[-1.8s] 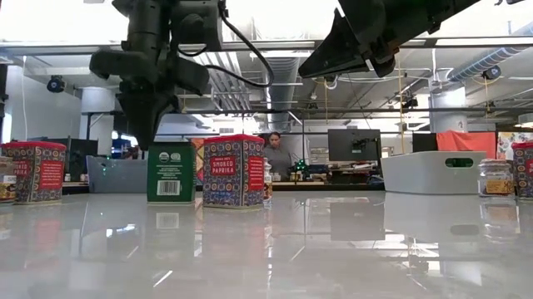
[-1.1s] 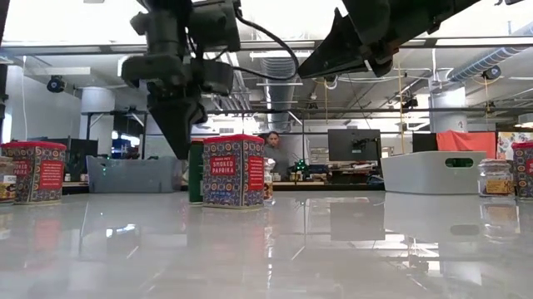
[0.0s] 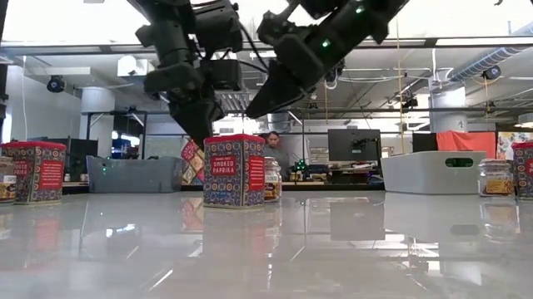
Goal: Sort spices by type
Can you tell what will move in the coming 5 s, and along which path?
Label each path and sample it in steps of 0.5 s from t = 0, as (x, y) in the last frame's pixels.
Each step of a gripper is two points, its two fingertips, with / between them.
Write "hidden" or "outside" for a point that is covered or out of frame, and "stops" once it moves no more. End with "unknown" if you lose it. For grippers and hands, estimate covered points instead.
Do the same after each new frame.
green spice tin: hidden hidden hidden hidden (233, 153) (285, 104) (386, 104) (439, 119) (439, 142) hidden hidden
robot's left gripper: (209, 156)/(209, 155) (181, 134)/(181, 134) (168, 136)/(168, 136) (175, 133)/(175, 133) (179, 113)/(179, 113) (173, 82)/(172, 81) (176, 90)/(176, 90) (193, 96)/(193, 96) (192, 95)/(192, 95) (191, 97)/(191, 96) (189, 99)/(189, 99)
robot's right gripper: (245, 115)/(249, 116) (229, 138)/(234, 137) (238, 154)/(240, 153) (238, 154)/(240, 153) (236, 148)/(239, 148) (272, 78)/(277, 81) (388, 84)/(397, 81) (433, 107)/(444, 103) (433, 127)/(443, 124) (432, 146)/(442, 144) (432, 157)/(443, 154)

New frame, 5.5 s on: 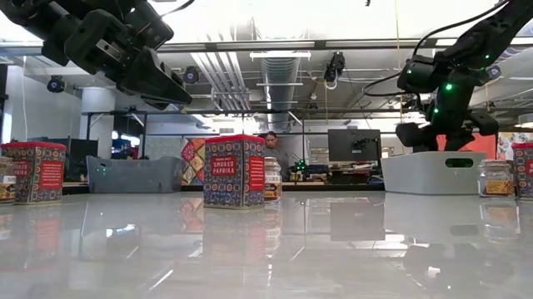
smoked paprika tin with red lid: (234, 172) (234, 172) (234, 172) (234, 172) (234, 172) (232, 171) (223, 167) (180, 129) (145, 126) (143, 143) (146, 163)
robot's left gripper: (189, 100)/(189, 100) (186, 104)/(186, 104) (179, 103)/(179, 103) (212, 107)/(186, 100) (246, 142)/(214, 139) (250, 158)/(222, 158) (240, 157)/(220, 155) (182, 113)/(173, 110) (138, 116)/(149, 116) (135, 139)/(152, 138) (139, 160)/(156, 159)
robot's right gripper: (430, 158)/(444, 156) (421, 143)/(439, 141) (364, 99)/(382, 103) (334, 67)/(347, 77) (321, 49)/(333, 63) (321, 51)/(332, 64) (321, 52)/(332, 64) (331, 36)/(339, 52) (342, 24)/(347, 41) (372, 1)/(366, 22) outside/(382, 12)

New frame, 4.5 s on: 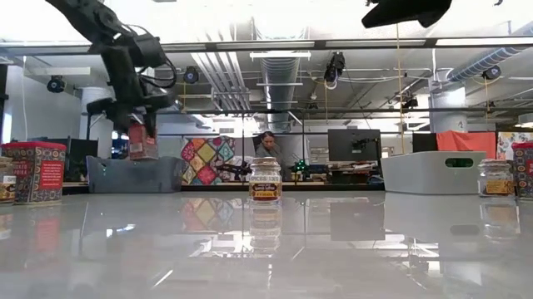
smoked paprika tin with red lid: (142, 142) (146, 163) (151, 166) (157, 165) (158, 167) (162, 172) stops
robot's left gripper: (135, 138)/(152, 137) (139, 159)/(156, 158) (145, 162)/(163, 161) (151, 160)/(169, 159) (152, 162)/(170, 160) (151, 162)/(172, 160) (153, 159)/(174, 157) (157, 158)/(178, 155) (156, 161)/(177, 159) (153, 139)/(172, 137) (107, 89)/(90, 74)
robot's right gripper: (370, 2)/(364, 23) outside/(382, 12) outside/(382, 13) outside/(382, 13) outside/(382, 13) outside/(382, 13) outside/(380, 9) outside/(380, 8) outside/(378, 5) outside/(376, 6) (350, 2)/(352, 28)

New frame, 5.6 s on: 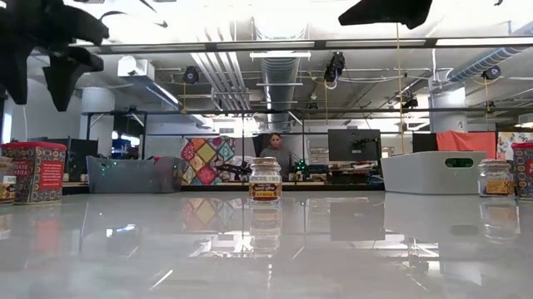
smoked paprika tin with red lid: (32, 173) (33, 173) (34, 173) (36, 173) (41, 172) (78, 145) (110, 134) (125, 145) (133, 154) (134, 161) (137, 165)
robot's left gripper: (58, 113)/(20, 107) (58, 140)/(19, 139) (55, 154)/(18, 156) (53, 161)/(18, 163) (49, 158)/(21, 160) (69, 132)/(50, 132) (112, 114)/(119, 117) (125, 131)/(136, 133) (123, 142)/(138, 145) (124, 151)/(140, 154) (128, 155)/(145, 158)
robot's right gripper: outside/(339, 20) outside/(338, 22) outside/(338, 22) outside/(340, 20) outside/(344, 21) outside/(346, 18) outside outside outside outside outside

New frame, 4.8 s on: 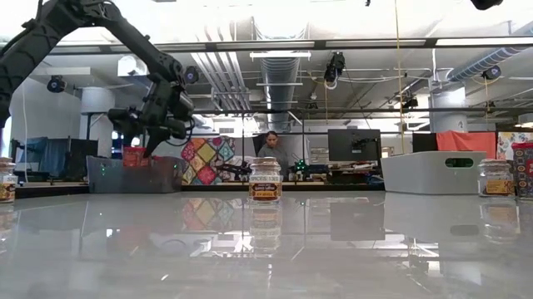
robot's left gripper: (125, 153)/(142, 156) (128, 155)/(145, 158) (127, 158)/(145, 161) (128, 160)/(148, 163) (127, 160)/(147, 163) (125, 157)/(143, 161) (126, 152)/(145, 155) (125, 133)/(141, 134) (122, 141)/(123, 141) (118, 148)/(118, 148) (120, 153)/(120, 153)

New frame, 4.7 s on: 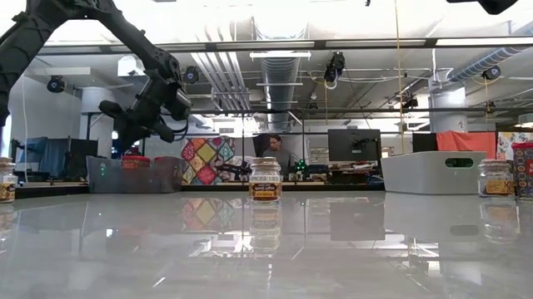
smoked paprika tin with red lid: (529, 171) (529, 171) (529, 171) (529, 171) (529, 171) (529, 171) (529, 171) (529, 171) (522, 168) (468, 156) (379, 157)
robot's left gripper: (118, 152)/(118, 152) (123, 155)/(123, 155) (126, 155)/(126, 155) (146, 122)/(146, 122) (204, 34)/(204, 33) outside (208, 23)/(208, 23) outside (212, 5)/(212, 5) (210, 15)/(210, 14) (165, 61)/(164, 61)
robot's right gripper: outside outside outside outside (486, 48)/(481, 57) (506, 113)/(509, 108) (531, 141)/(531, 138) outside outside (472, 138)/(467, 136) (385, 144)/(382, 142)

